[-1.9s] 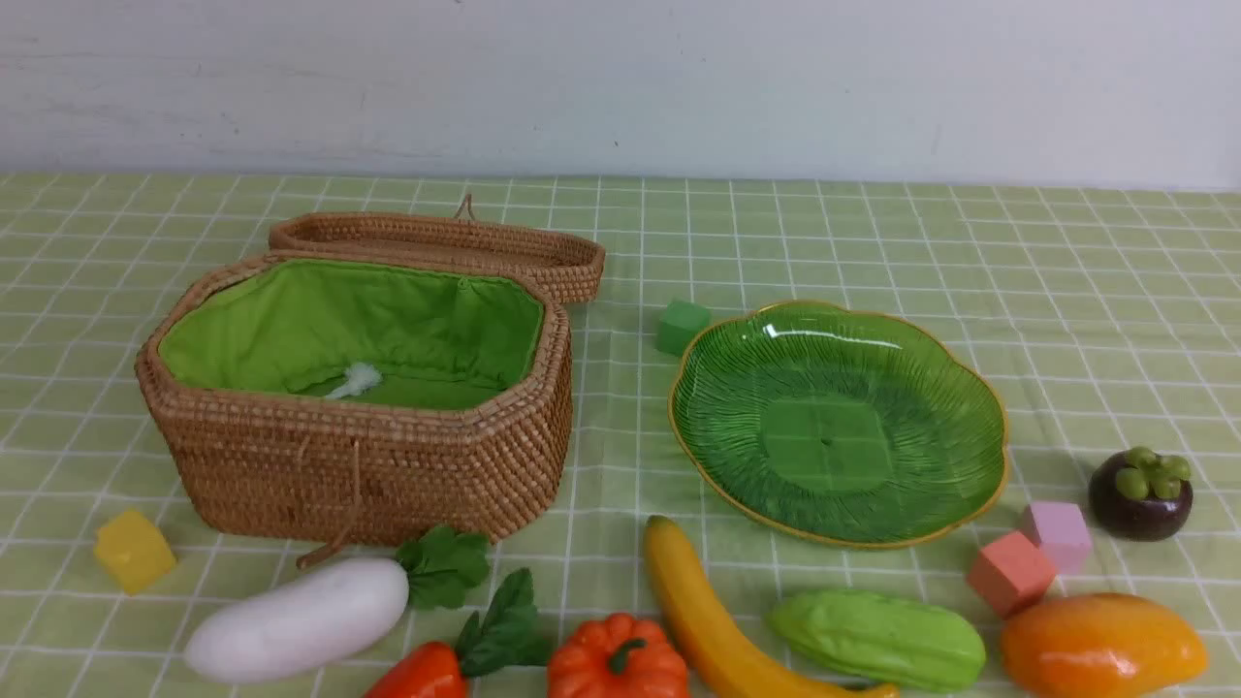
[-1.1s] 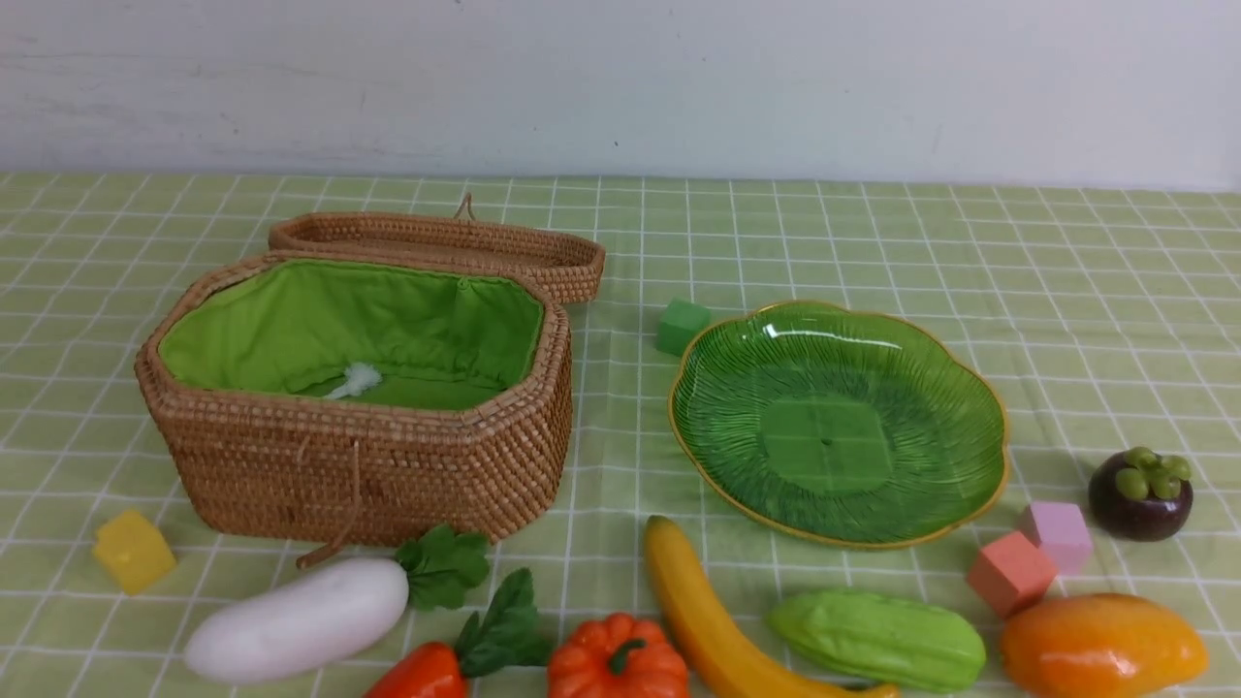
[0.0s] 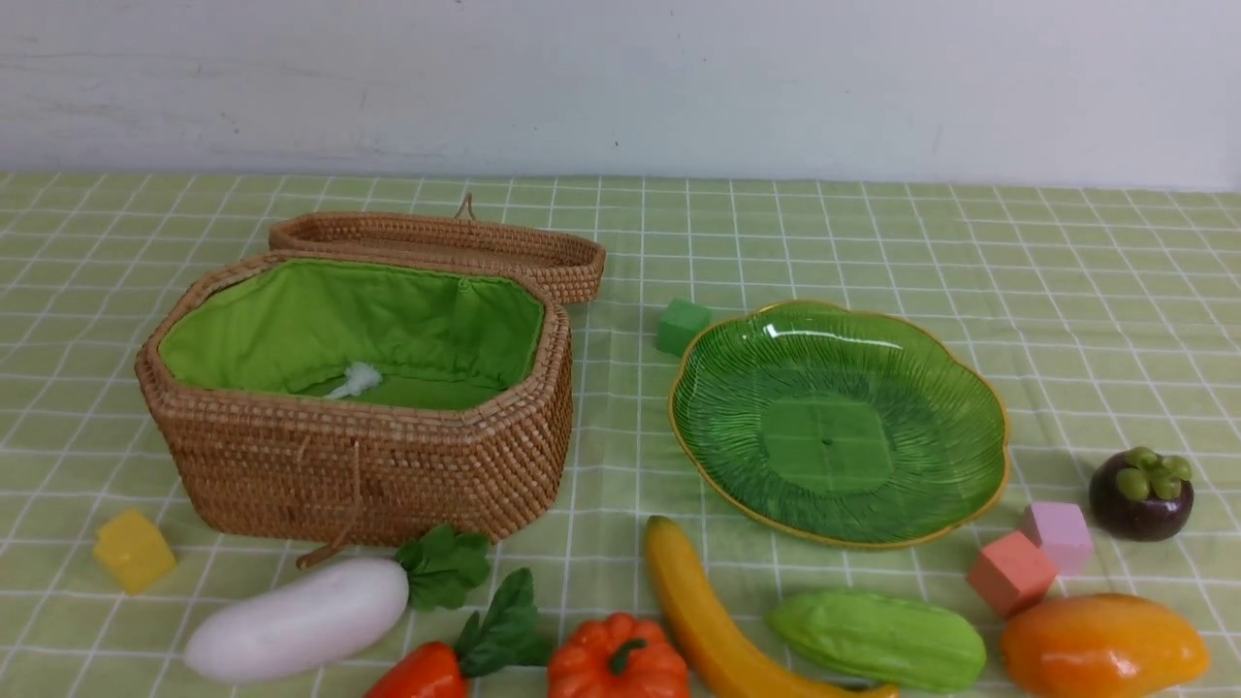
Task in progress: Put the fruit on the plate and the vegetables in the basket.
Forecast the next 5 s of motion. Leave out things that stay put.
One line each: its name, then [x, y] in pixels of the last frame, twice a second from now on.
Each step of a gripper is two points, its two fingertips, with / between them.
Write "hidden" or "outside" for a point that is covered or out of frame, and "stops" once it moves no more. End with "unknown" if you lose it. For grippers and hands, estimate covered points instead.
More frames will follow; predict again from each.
orange mango: [1103, 646] [1103, 646] [1103, 646] [1103, 646] [1103, 646] [1103, 646] [1106, 653] [1098, 604] [1071, 457] [1043, 310] [899, 413]
robot's right gripper: outside outside outside [1158, 501]/[1203, 507] [1111, 609]/[1227, 693] [1134, 556]/[1186, 664] [1119, 586]/outside [1076, 624]/outside [1146, 550]/[1227, 647] [995, 269]/[1079, 289] [851, 396]/[920, 404]

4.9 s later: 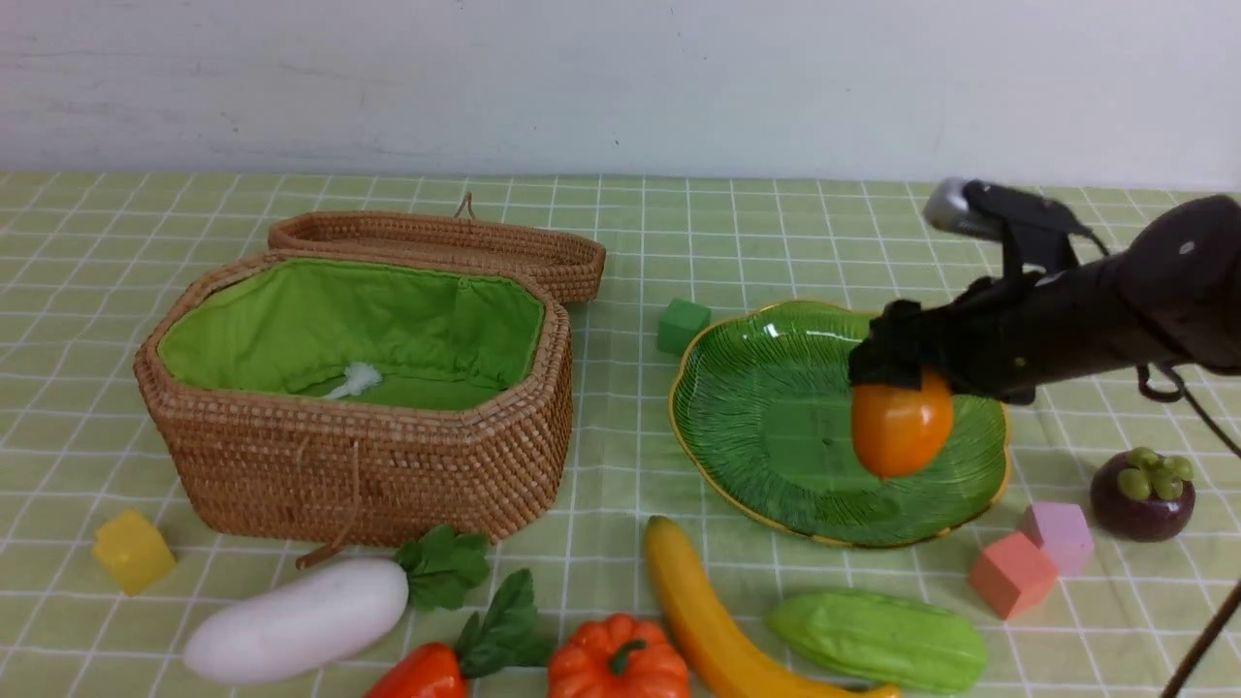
dark purple mangosteen: [1140, 494] [1140, 494] [1140, 494] [1145, 496] [1155, 467] [989, 417] [778, 364] [796, 399] [814, 434] [828, 461] [828, 461]
robot's right gripper: [863, 357]/[933, 367] [849, 397]/[932, 403] [1043, 373]/[1141, 410] [1111, 457]/[1221, 494] [1096, 506]/[1185, 536] [909, 290]/[982, 307] [734, 378]/[797, 380] [758, 417]/[831, 407] [870, 421]/[924, 366] [922, 667]/[923, 588] [920, 685]/[920, 622]

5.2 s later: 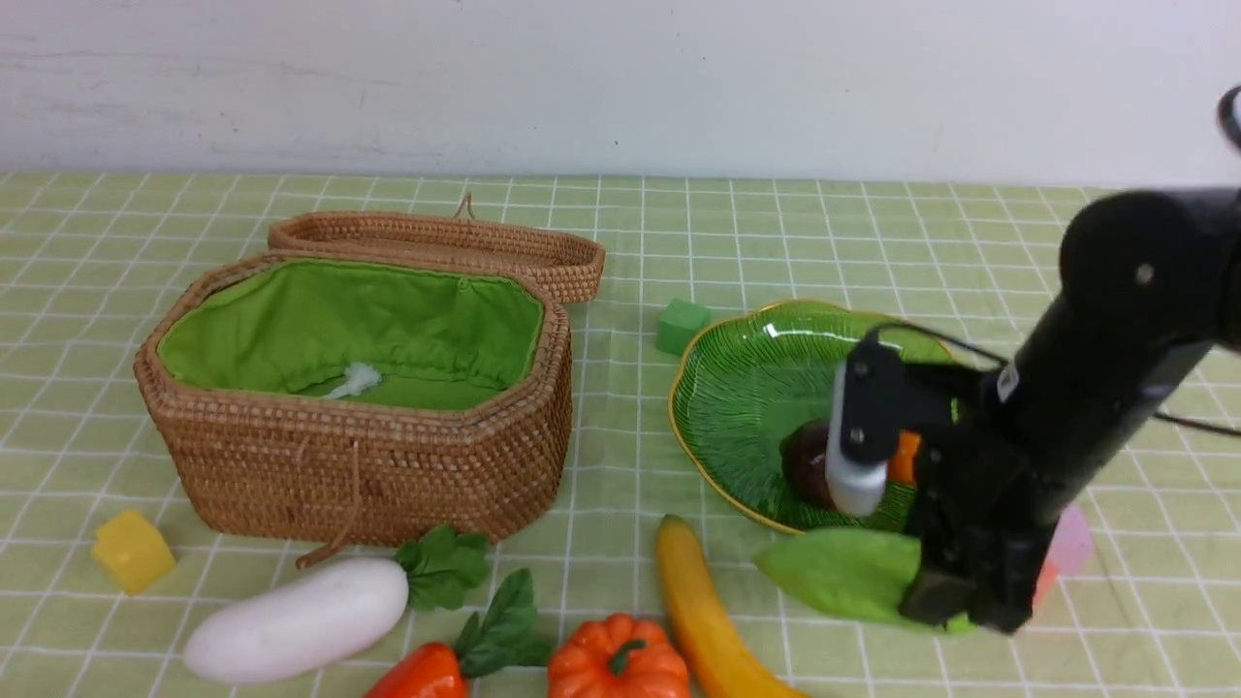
green bitter gourd: [867, 580] [573, 248] [394, 309] [388, 419] hidden hidden hidden hidden hidden hidden hidden
yellow banana: [719, 636] [719, 636] [719, 636] [719, 636] [719, 636] [717, 637] [735, 544] [767, 388] [775, 374] [779, 401] [781, 407]
small orange pumpkin: [619, 665] [619, 665] [619, 665] [619, 665] [619, 665] [619, 665] [612, 670] [602, 677] stops
robot's right gripper: [920, 630]/[916, 565] [540, 190]/[566, 144] [410, 292]/[448, 257] [531, 243]/[584, 187] [818, 670]/[826, 580] [742, 688]/[764, 606] outside/[762, 694] [755, 488]/[780, 455] [717, 358]/[756, 379] [709, 314]/[791, 353] [1056, 224]/[1083, 221]

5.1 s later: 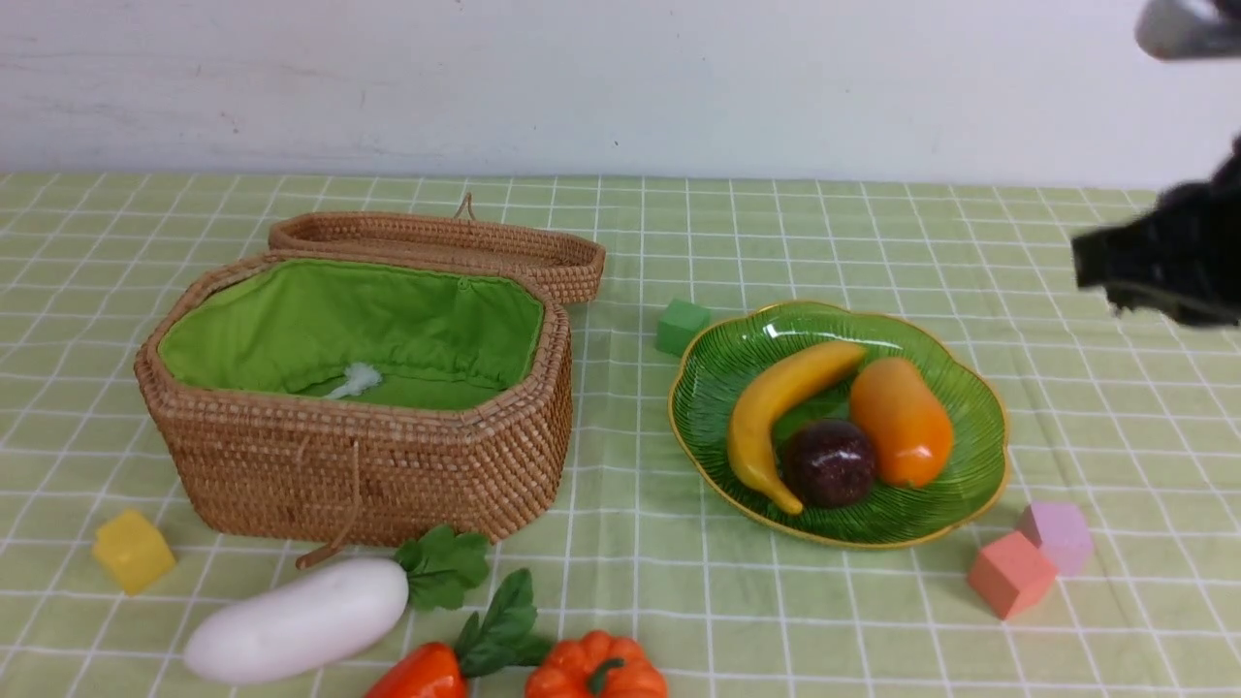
robot's left gripper: outside outside outside outside outside outside outside outside outside outside [210, 654]/[281, 662]
robot's right gripper: [1100, 269]/[1111, 267] [1198, 499]/[1198, 499] outside outside outside outside outside outside stops

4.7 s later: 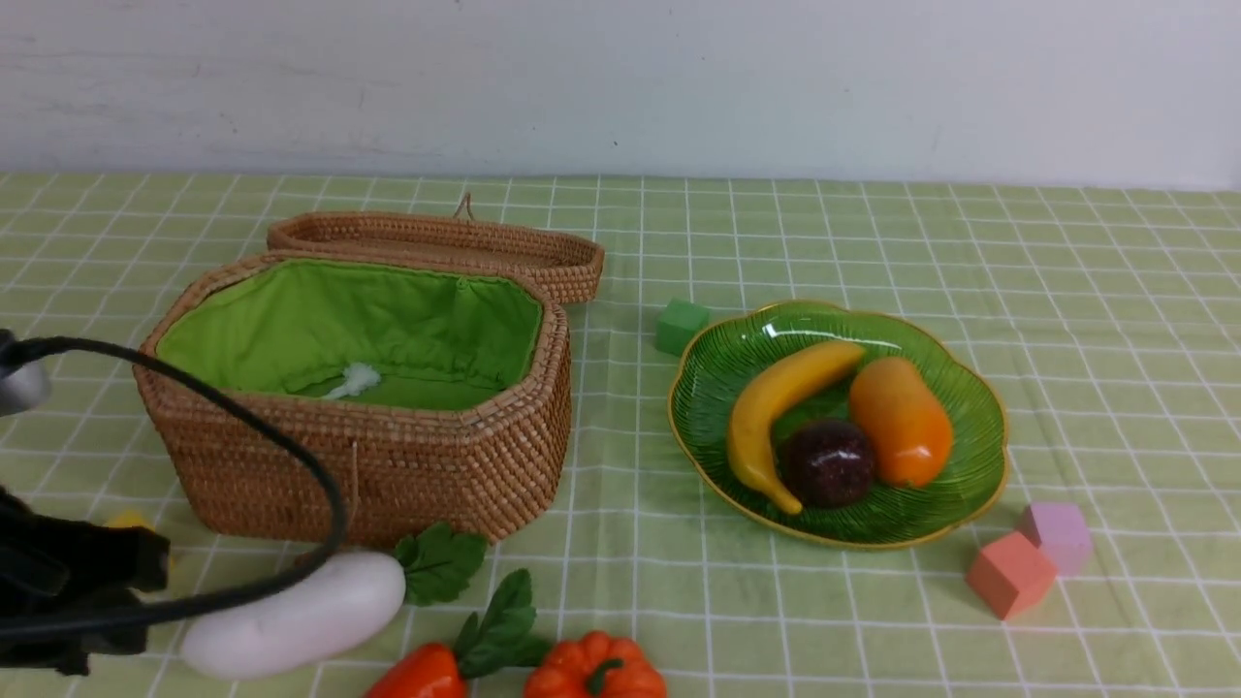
carrot with green leaves: [431, 671] [431, 671] [421, 671] [384, 349] [384, 370] [384, 391] [384, 407] hidden hidden hidden [407, 399]
small orange pumpkin: [597, 681] [597, 681] [597, 681] [597, 681] [597, 681] [597, 681] [597, 681] [597, 681] [597, 681] [534, 487] [471, 293]
robot's left gripper: [53, 649]/[110, 635] [274, 653]/outside outside [315, 393]/[354, 432] [318, 253]/[340, 295] [285, 224]/[346, 317] [553, 533]/[634, 557] [587, 638]/[656, 683] [600, 647]/[647, 678] [602, 661]/[606, 664] [431, 252]/[435, 254]

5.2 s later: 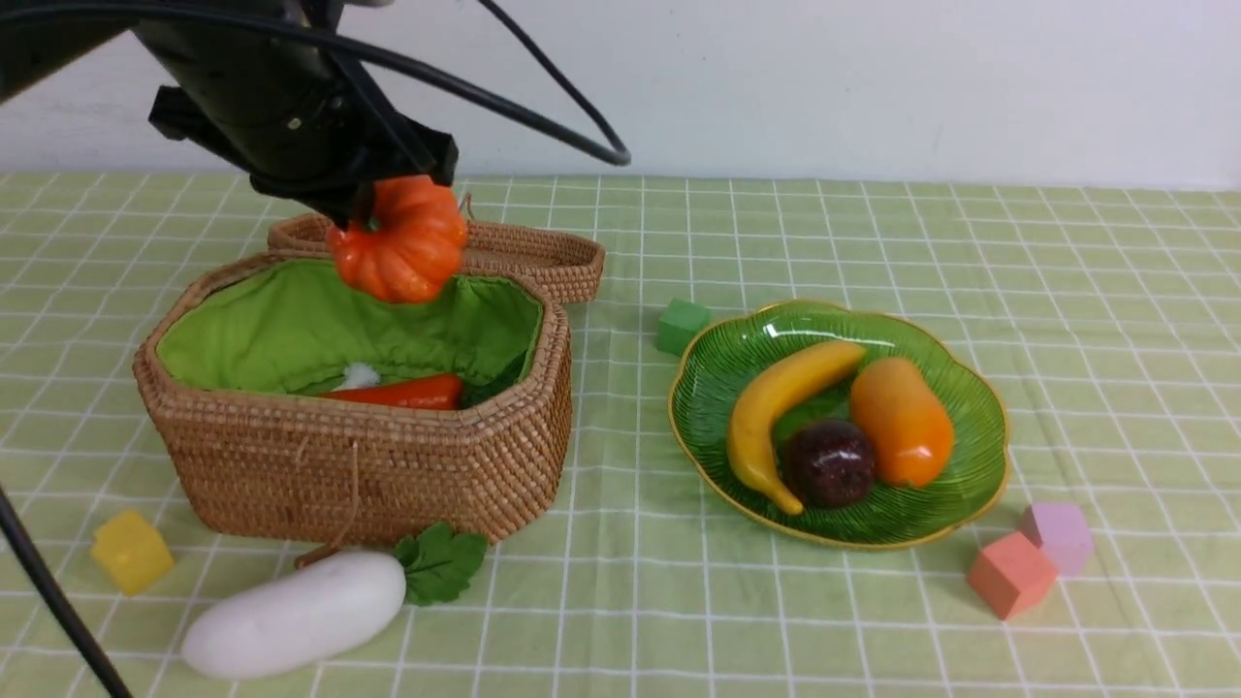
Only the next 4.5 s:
small orange pumpkin: [397, 239] [417, 361] [414, 368] [416, 366] [418, 365] [415, 370] [415, 368] [454, 384] stops
white radish with green leaves: [322, 603] [322, 603] [319, 601] [310, 597] [302, 593] [264, 330] [308, 239] [332, 328] [336, 340] [340, 352]
robot's left gripper: [358, 209]/[366, 210] [281, 308]/[390, 331] [194, 571]/[241, 640] [290, 566]/[335, 626] [286, 659]/outside [240, 337]/[278, 403] [284, 226]/[329, 285] [168, 86]/[276, 159] outside outside

